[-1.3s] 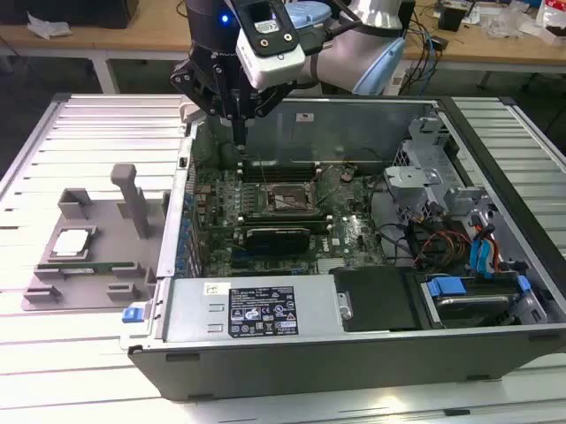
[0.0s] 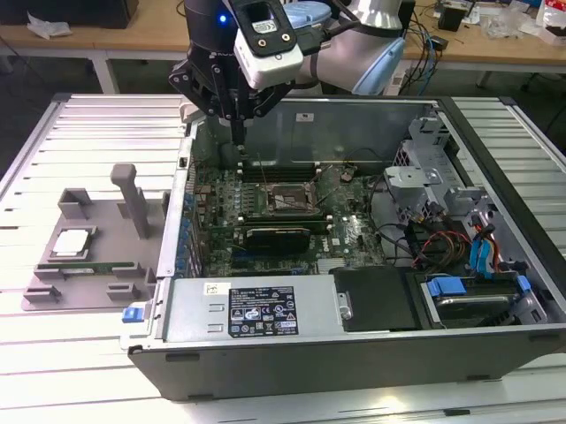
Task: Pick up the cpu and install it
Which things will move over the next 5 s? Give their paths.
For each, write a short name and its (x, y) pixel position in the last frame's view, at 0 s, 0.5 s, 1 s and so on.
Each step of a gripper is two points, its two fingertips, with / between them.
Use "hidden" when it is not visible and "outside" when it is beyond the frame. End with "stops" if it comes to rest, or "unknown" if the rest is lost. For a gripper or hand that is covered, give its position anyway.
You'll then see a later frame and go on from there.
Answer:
gripper: (241, 145)/(240, 145) (236, 146)/(236, 146) (231, 146)/(231, 146) (227, 146)/(226, 146) (221, 146)/(220, 146) (214, 146)/(213, 146) (207, 146)/(206, 146) (199, 146)/(199, 146) (192, 146)/(191, 146) (182, 146)/(182, 146) (169, 147)/(169, 147)

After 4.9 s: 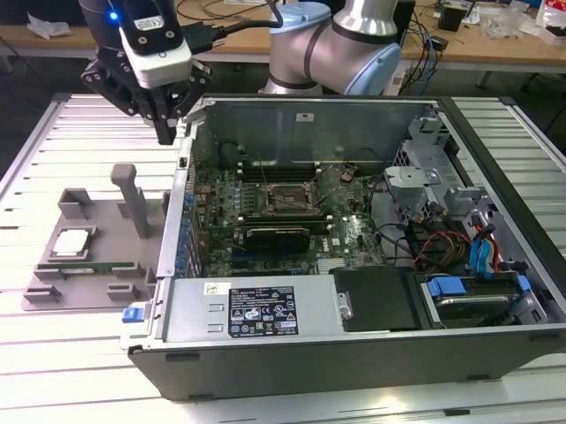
gripper: (172, 147)/(171, 147) (161, 147)/(160, 147) (150, 147)/(150, 147) (135, 147)/(134, 147) (118, 147)/(118, 147) (104, 149)/(104, 149) (95, 151)/(94, 151) (89, 155)/(89, 155) (88, 161)/(87, 161) (88, 172)/(87, 172) (86, 182)/(86, 182)

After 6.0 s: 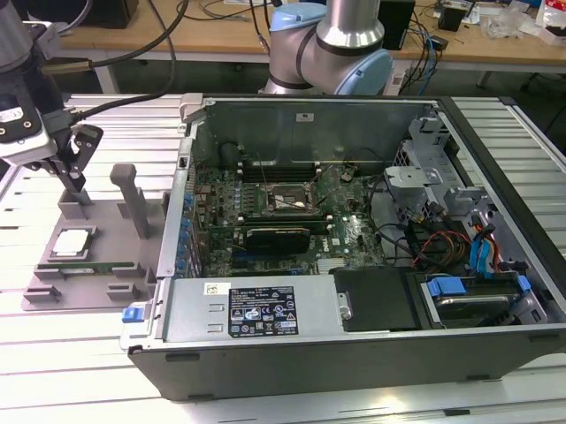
gripper: (84, 193)/(84, 193) (84, 193)/(84, 193) (84, 193)/(84, 193) (83, 194)/(82, 194) (79, 195)/(78, 195) (75, 199)/(74, 199) (70, 204)/(70, 204) (68, 208)/(67, 208) (67, 216)/(67, 216) (65, 220)/(65, 220) (65, 226)/(64, 226)

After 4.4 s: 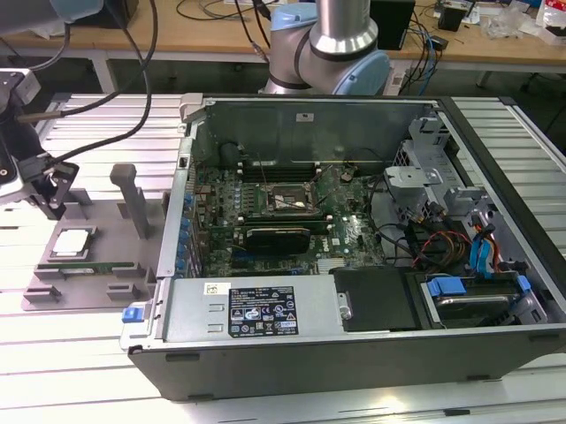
gripper: (65, 220)/(65, 220) (65, 225)/(64, 225) (65, 229)/(65, 229) (67, 232)/(67, 232) (67, 233)/(67, 233) (67, 234)/(67, 234) (70, 236)/(69, 236) (71, 238)/(71, 238) (72, 238)/(70, 238) (84, 236)/(57, 239) (87, 236)/(54, 239)

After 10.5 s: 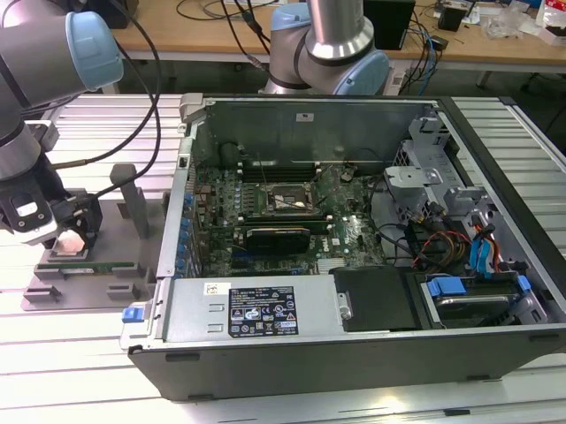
silver square CPU: (71, 242) (71, 242) (71, 242) (71, 242) (71, 242) (71, 241) (70, 240) (67, 238) (65, 234) (62, 229) (58, 222)
gripper: (97, 246)/(61, 247) (97, 245)/(61, 247) (97, 245)/(61, 247) (97, 245)/(60, 247) (97, 245)/(61, 246) (98, 245)/(66, 246) (94, 243)/(66, 244) (92, 242)/(63, 244) (91, 240)/(62, 241) (87, 234)/(58, 236) (84, 230)/(54, 231)

